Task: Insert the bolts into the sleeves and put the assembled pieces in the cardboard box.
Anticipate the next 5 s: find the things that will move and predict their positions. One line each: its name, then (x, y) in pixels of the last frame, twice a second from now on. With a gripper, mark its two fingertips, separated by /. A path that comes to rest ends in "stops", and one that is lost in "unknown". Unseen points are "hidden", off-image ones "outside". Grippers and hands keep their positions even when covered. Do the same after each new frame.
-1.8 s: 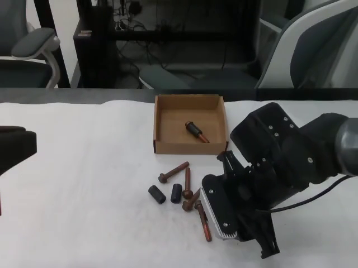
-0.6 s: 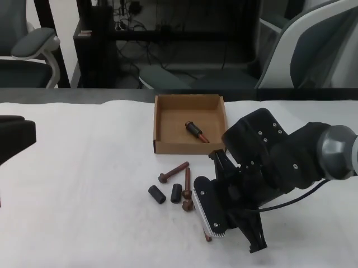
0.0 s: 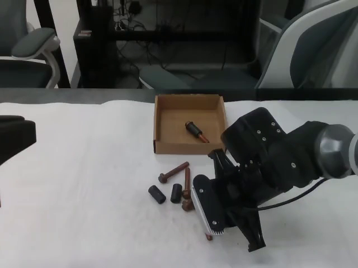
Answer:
black sleeve: hidden hidden hidden hidden hidden (218, 175) (217, 166) (223, 162) (238, 156) (235, 159) (230, 163)
robot's left gripper: (15, 126)/(24, 130) (15, 126)/(24, 130) (15, 126)/(24, 130) (7, 107)/(17, 113) (8, 116)/(18, 122) (17, 134)/(26, 139) (42, 149)/(50, 153) (117, 185)/(123, 188) (138, 157)/(156, 167) (139, 159)/(163, 173) (162, 163)/(183, 180)
robot's right gripper: (217, 226)/(208, 206) (218, 224)/(213, 212) (218, 215)/(214, 203) (208, 183)/(208, 170) (207, 183)/(212, 167) (219, 175)/(229, 161) (216, 169)/(228, 158) (218, 166)/(231, 155) (239, 158)/(251, 150) (236, 161)/(247, 153) (230, 166)/(241, 157)

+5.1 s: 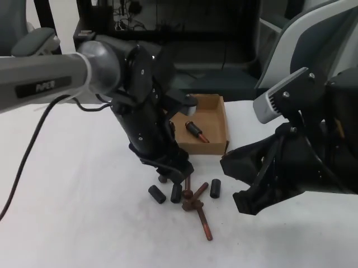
rusty bolt: (173, 173) (173, 173) (173, 173) (173, 173) (173, 172) (171, 173) (159, 156) (139, 169) (161, 213) (153, 221) (145, 229)
black sleeve: (229, 164) (230, 160) (231, 156) (231, 156) (231, 156) (231, 156) (231, 156) (231, 155) (233, 158) stops
robot's left gripper: (162, 163)/(184, 180) (167, 156)/(183, 175) (167, 153)/(181, 175) (166, 157)/(180, 178) (166, 168)/(179, 187) (172, 174)/(174, 178) (161, 159)/(164, 163) (140, 166)/(141, 170) (156, 204)/(153, 209) (147, 224)/(141, 229) (147, 235)/(141, 239)
robot's right gripper: (228, 167)/(239, 158) (231, 159)/(242, 150) (231, 159)/(242, 150) (231, 159)/(242, 150) (231, 159)/(242, 150) (231, 159)/(242, 150) (231, 159)/(242, 150) (231, 160)/(242, 150) (232, 164)/(241, 150) stops

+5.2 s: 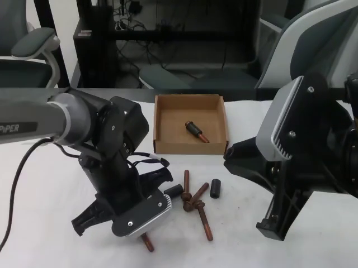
black sleeve: (233, 158) (232, 157) (232, 157) (232, 156) (232, 156) (233, 152) (234, 148) stops
robot's left gripper: (145, 228)/(139, 231) (164, 211)/(131, 237) (160, 166)/(147, 207) (130, 155)/(166, 176) (110, 171)/(149, 158) (114, 206)/(157, 191) (122, 230)/(162, 212) (124, 236)/(162, 220) (123, 223)/(157, 207) (121, 238)/(155, 220) (124, 241)/(156, 222)
robot's right gripper: (233, 166)/(240, 151) (232, 165)/(240, 150) (232, 164)/(240, 150) (232, 163)/(241, 151) (232, 163)/(241, 151) (233, 158)/(243, 146) (234, 153)/(243, 140) stops

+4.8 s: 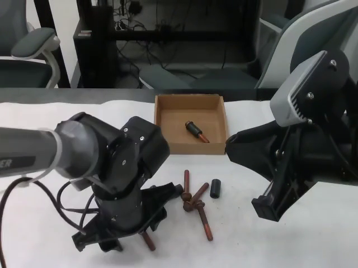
rusty bolt: (142, 231) (142, 231) (141, 232) (139, 230) (132, 217) (126, 203) (127, 148) (128, 92) (137, 86) (144, 83) (146, 74)
black sleeve: (234, 147) (234, 147) (238, 142) (241, 138) (241, 138) (241, 138) (212, 139) (182, 140) (164, 135) (154, 130) (154, 124)
robot's left gripper: (121, 246)/(153, 228) (125, 237)/(157, 218) (129, 232)/(151, 219) (135, 230)/(141, 226) (139, 230)/(145, 228) (121, 195)/(128, 193) (141, 120)/(147, 118) (125, 74)/(129, 71) (135, 57)/(138, 56) (144, 75)/(147, 75) (144, 60)/(147, 59)
robot's right gripper: (234, 153)/(243, 140) (234, 153)/(243, 140) (234, 153)/(243, 140) (241, 143)/(251, 130) (241, 143)/(251, 130) (241, 143)/(251, 130) (229, 157)/(238, 144) (181, 147)/(190, 138) (155, 133)/(165, 127) (150, 130)/(159, 125) (149, 128)/(158, 122)

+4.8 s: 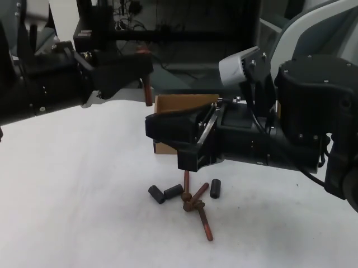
rusty bolt: (146, 76) (147, 72) (150, 69) (154, 68) (158, 66) (156, 66) (153, 65) (152, 63) (152, 63) (154, 67) (157, 77)
black sleeve: (153, 127) (157, 119) (158, 115) (158, 114) (158, 114) (160, 113) (161, 110) (158, 110) (158, 108) (157, 107) (158, 104)
robot's left gripper: (144, 65)/(147, 65) (144, 59)/(147, 58) (144, 59)/(147, 58) (145, 52)/(148, 51) (156, 55)/(159, 55) (152, 53)/(155, 53) (151, 53)/(154, 53) (151, 52)/(154, 51) (150, 51)/(153, 51) (151, 52)/(154, 52) (155, 70)/(158, 70)
robot's right gripper: (149, 128)/(158, 122) (149, 119)/(158, 114) (157, 113)/(166, 108) (157, 113)/(166, 108) (155, 112)/(164, 107) (156, 111)/(165, 106) (158, 108)/(167, 104) (154, 105)/(163, 100) (155, 103)/(164, 99) stops

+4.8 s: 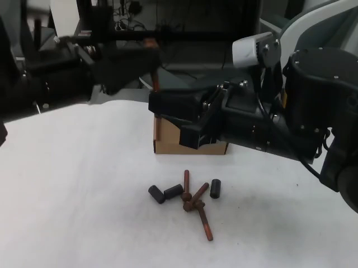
rusty bolt: (155, 71) (160, 85) (164, 100) (178, 111) (194, 129) (186, 127) (191, 125) (194, 129) (177, 132) (180, 131) (181, 131)
black sleeve: (157, 104) (160, 104) (163, 104) (176, 104) (192, 123) (183, 122) hidden hidden (175, 130) (178, 129) (180, 129)
robot's left gripper: (152, 59)/(155, 58) (155, 72)/(158, 72) (149, 66)/(167, 68) (141, 42)/(158, 43) (83, 12)/(83, 12) (63, 85)/(64, 85) (50, 96)/(50, 96) (56, 98)/(57, 98) (56, 98)/(57, 98) (43, 95)/(72, 102) (43, 94)/(72, 103)
robot's right gripper: (154, 101)/(164, 97) (155, 101)/(164, 97) (156, 100)/(165, 96) (169, 102)/(179, 98) (190, 126)/(200, 123) (176, 123)/(185, 119) (180, 118)/(189, 115) (185, 123)/(193, 120) (175, 128)/(200, 115) (178, 126)/(205, 113) (191, 151)/(218, 135)

